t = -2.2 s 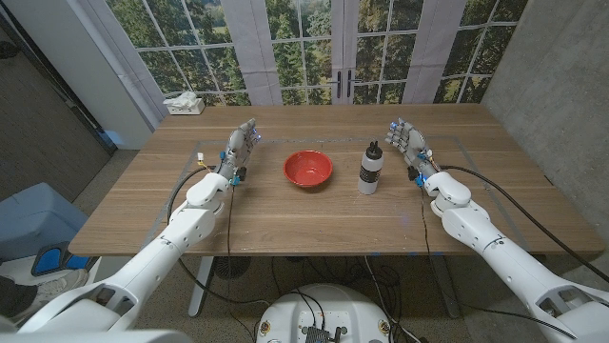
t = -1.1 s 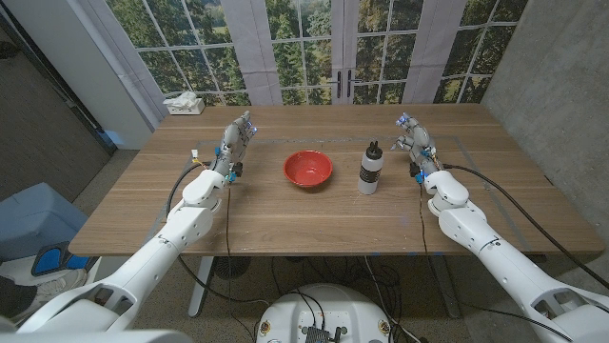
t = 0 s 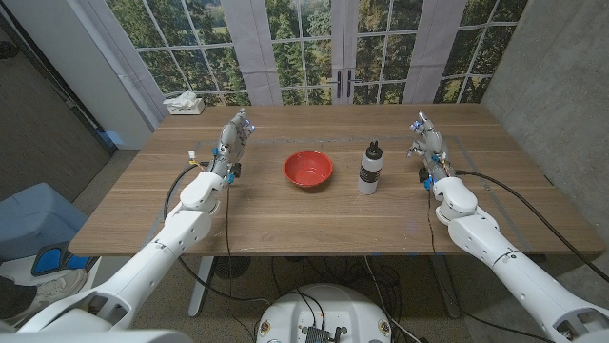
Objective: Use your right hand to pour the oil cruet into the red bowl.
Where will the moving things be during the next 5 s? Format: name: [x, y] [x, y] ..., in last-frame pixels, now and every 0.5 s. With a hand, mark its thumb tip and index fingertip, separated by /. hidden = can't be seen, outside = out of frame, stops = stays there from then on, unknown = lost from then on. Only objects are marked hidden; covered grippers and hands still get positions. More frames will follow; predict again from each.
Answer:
left robot hand: [243, 110]/[252, 127] [240, 109]/[250, 127] [237, 109]/[248, 127] [233, 109]/[244, 127] [230, 108]/[240, 127] [228, 108]/[238, 127] [226, 107]/[237, 126] [224, 106]/[236, 125] stops
right robot hand: [421, 113]/[413, 126] [416, 119]/[416, 129] [415, 124]/[418, 134] [418, 131]/[422, 140] [417, 139]/[428, 143] [414, 145]/[427, 148] [407, 153]/[423, 153] [397, 160]/[417, 157] [387, 166]/[409, 161] [379, 170]/[403, 162] [371, 171]/[398, 161]

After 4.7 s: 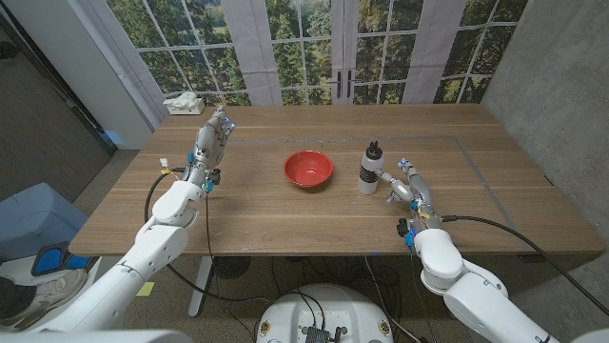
right robot hand: [376, 171]/[402, 162] [368, 171]/[395, 161] [362, 171]/[389, 161] [359, 171]/[383, 160] [357, 170]/[379, 161] [356, 170]/[375, 162] [355, 170]/[369, 162] [356, 170]/[364, 162] [358, 170]/[366, 162] [363, 168]/[371, 159] [367, 165]/[375, 155]

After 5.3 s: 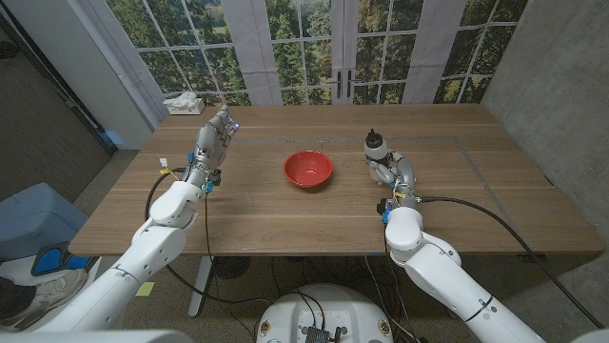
white oil cruet with black cap: [378, 158] [375, 153] [370, 147] [363, 142] [357, 139] [350, 136] [347, 135] [345, 134] [342, 133] stops
right robot hand: [367, 162]/[376, 152] [365, 157]/[374, 147] [360, 152]/[371, 138] [356, 149]/[367, 132] [352, 147]/[362, 128] [348, 146]/[357, 126] [345, 145]/[352, 124] [343, 144]/[348, 123] [340, 143]/[343, 122] [337, 144]/[339, 122] [339, 143]/[338, 122]

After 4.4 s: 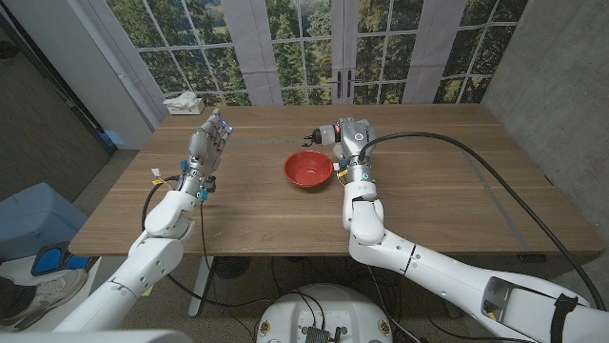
robot's right hand: [340, 133] [339, 134] [341, 133] [345, 131] [347, 131] [352, 130] [353, 131] [351, 137] [347, 136] [346, 128] [345, 124]

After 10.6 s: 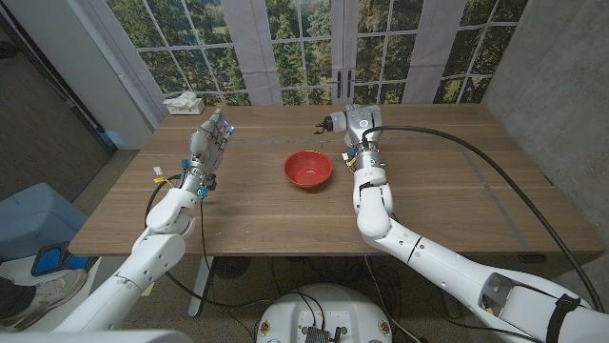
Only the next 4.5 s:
white oil cruet with black cap: [352, 119] [360, 117] [369, 117] [376, 119] [381, 124] [386, 130] [389, 135] [392, 138] [397, 141] [400, 145]
right robot hand: [349, 131]/[348, 108] [355, 129]/[357, 106] [361, 128]/[367, 105] [367, 128]/[377, 107] [372, 131]/[385, 113] [376, 136]/[390, 121] [380, 140]/[394, 128] [383, 143]/[398, 134] [387, 145]/[403, 138] [391, 149]/[406, 143]

